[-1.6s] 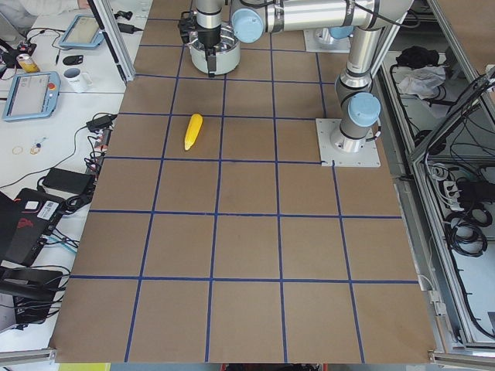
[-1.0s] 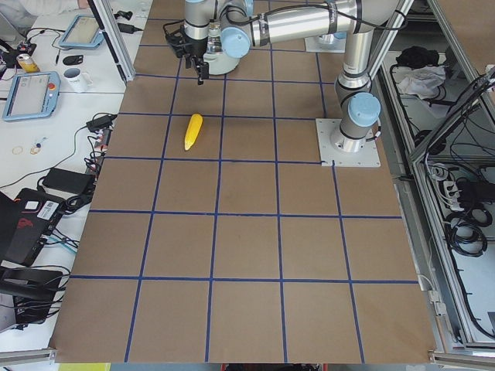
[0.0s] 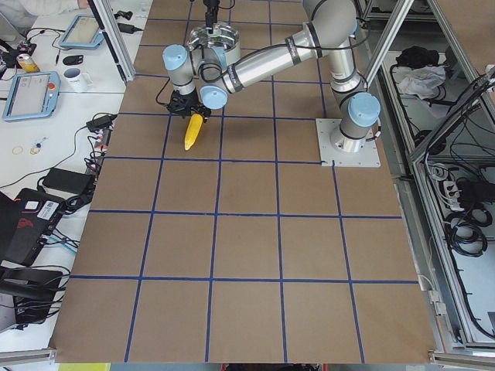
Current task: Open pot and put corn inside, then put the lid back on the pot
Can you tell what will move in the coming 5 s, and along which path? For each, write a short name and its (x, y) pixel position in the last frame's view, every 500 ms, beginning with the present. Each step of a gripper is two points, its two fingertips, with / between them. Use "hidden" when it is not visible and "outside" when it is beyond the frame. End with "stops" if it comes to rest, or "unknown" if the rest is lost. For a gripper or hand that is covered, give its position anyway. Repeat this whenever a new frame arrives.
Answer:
yellow corn cob: (193, 131) (193, 131) (193, 131) (191, 128) (189, 125) (187, 118) (186, 84) (199, 51) (210, 39) (218, 36) (219, 37)
glass pot lid: (213, 37) (213, 37) (214, 36) (214, 24) (215, 12) (215, 2) hidden hidden hidden hidden hidden
robot's left gripper: (206, 123)/(187, 120) (206, 127)/(186, 125) (204, 132)/(185, 130) (204, 135)/(186, 134) (198, 135)/(189, 134) (193, 122)/(183, 122) (190, 91)/(183, 90) (201, 56)/(195, 54) (215, 40)/(208, 38) (221, 42)/(215, 40) (222, 42)/(216, 40)
robot's right gripper: (211, 35)/(215, 25) (211, 36)/(215, 28) (211, 36)/(214, 31) (210, 34)/(212, 29) (209, 22)/(210, 16) outside outside outside stops

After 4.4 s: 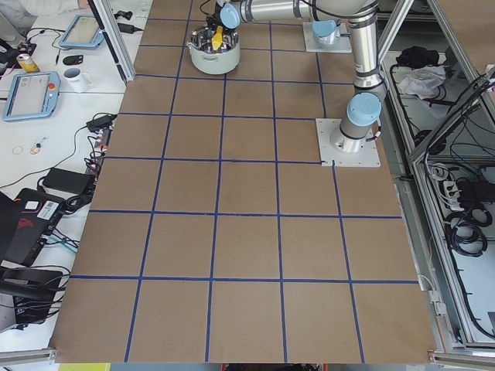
yellow corn cob: (218, 36) (219, 37) (218, 41) (216, 46) stops
glass pot lid: hidden hidden hidden hidden hidden hidden (212, 19) (213, 26) (213, 33) (213, 36) (213, 37)
robot's left gripper: (220, 41)/(214, 39) (222, 42)/(216, 40) (225, 38)/(211, 33) (225, 31)/(209, 20) (214, 33)/(201, 17) (204, 48)/(196, 32) (207, 53)/(205, 39) (216, 47)/(215, 34) (214, 57)/(214, 43) (210, 67)/(210, 51) (213, 70)/(213, 54)
robot's right gripper: outside outside outside outside outside outside (209, 10)/(211, 4) (209, 25)/(211, 19) (210, 29)/(212, 23) (210, 32)/(212, 27) (211, 34)/(213, 29)

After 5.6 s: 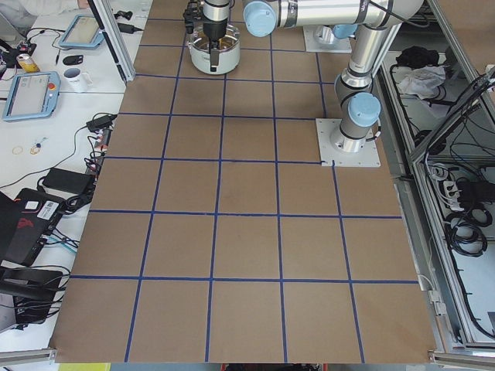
robot's left gripper: (214, 72)/(212, 56) (213, 73)/(212, 56) (214, 73)/(213, 57) (216, 70)/(215, 54) (221, 65)/(222, 49) stops
robot's right gripper: (211, 35)/(213, 29) (212, 35)/(214, 29) (211, 34)/(213, 29) (211, 34)/(213, 29) (210, 34)/(213, 25) (207, 13)/(209, 4) outside outside stops

